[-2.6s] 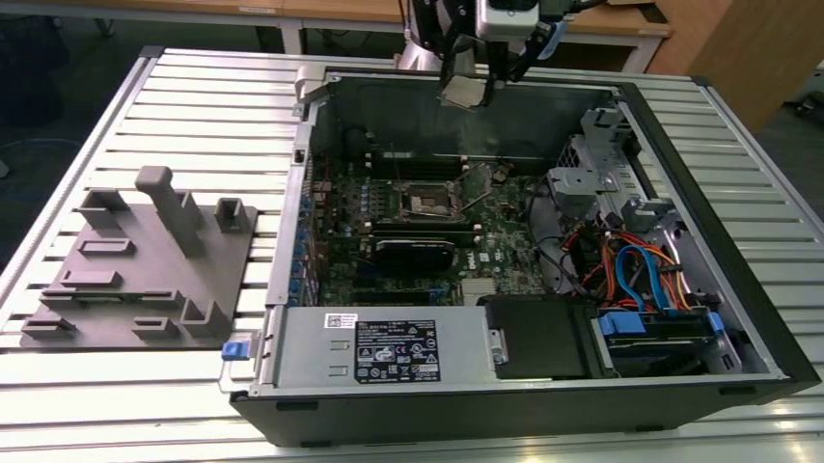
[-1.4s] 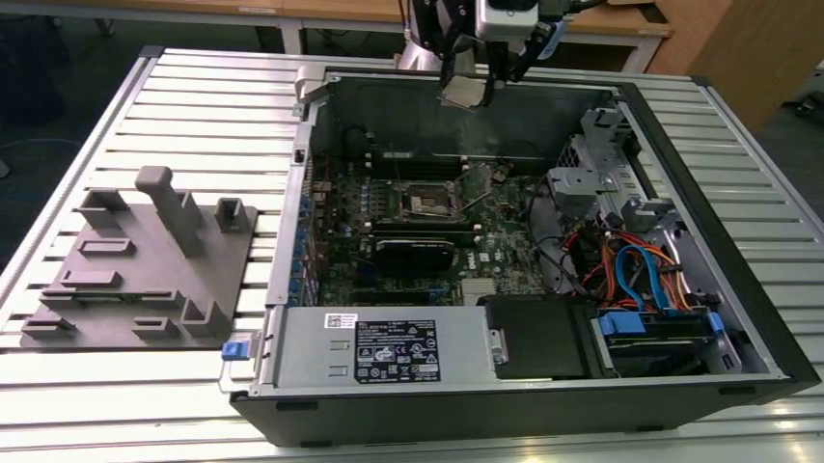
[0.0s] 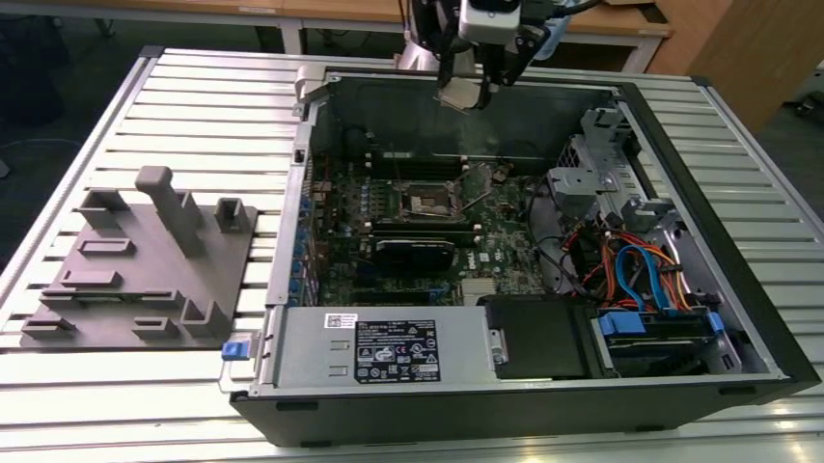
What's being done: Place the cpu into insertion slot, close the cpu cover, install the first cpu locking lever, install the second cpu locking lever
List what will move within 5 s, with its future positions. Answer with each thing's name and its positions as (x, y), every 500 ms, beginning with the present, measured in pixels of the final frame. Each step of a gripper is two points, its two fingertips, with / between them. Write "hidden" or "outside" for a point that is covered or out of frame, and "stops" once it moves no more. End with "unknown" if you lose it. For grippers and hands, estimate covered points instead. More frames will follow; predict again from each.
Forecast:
silver square CPU: (460, 94) (458, 96) (456, 98) (454, 101) (451, 105) (449, 108) (447, 111) (447, 112) stops
gripper: (477, 116)/(444, 100) (473, 118)/(441, 102) (473, 121)/(442, 103) (469, 124)/(440, 105) (467, 128)/(440, 108) (464, 132)/(439, 110) (462, 135)/(438, 113) (461, 136)/(437, 114) stops

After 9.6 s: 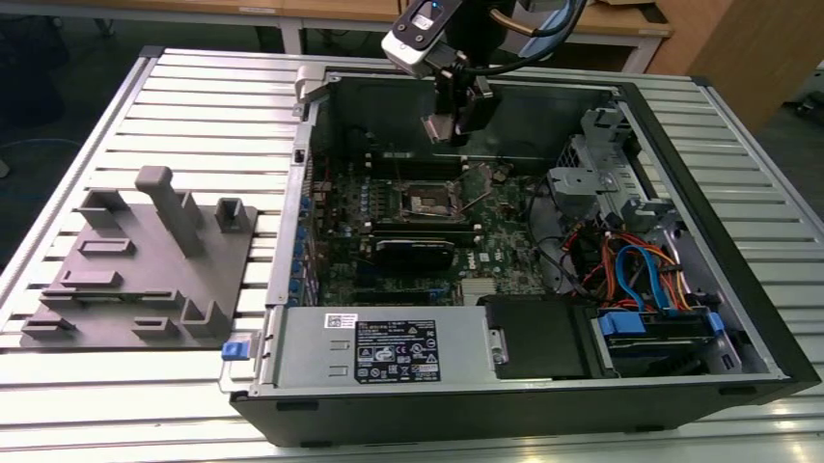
silver square CPU: (443, 129) (442, 131) (442, 133) (442, 135) (442, 136) (442, 137) (442, 138) (441, 138) (440, 141) stops
gripper: (453, 154)/(441, 129) (453, 154)/(441, 129) (452, 156)/(442, 131) (451, 161)/(442, 136) (450, 162)/(441, 137) (450, 163)/(441, 137) (450, 163)/(441, 138) (450, 163)/(441, 138) (450, 163)/(441, 138) (448, 168)/(439, 143) (446, 173)/(439, 148)

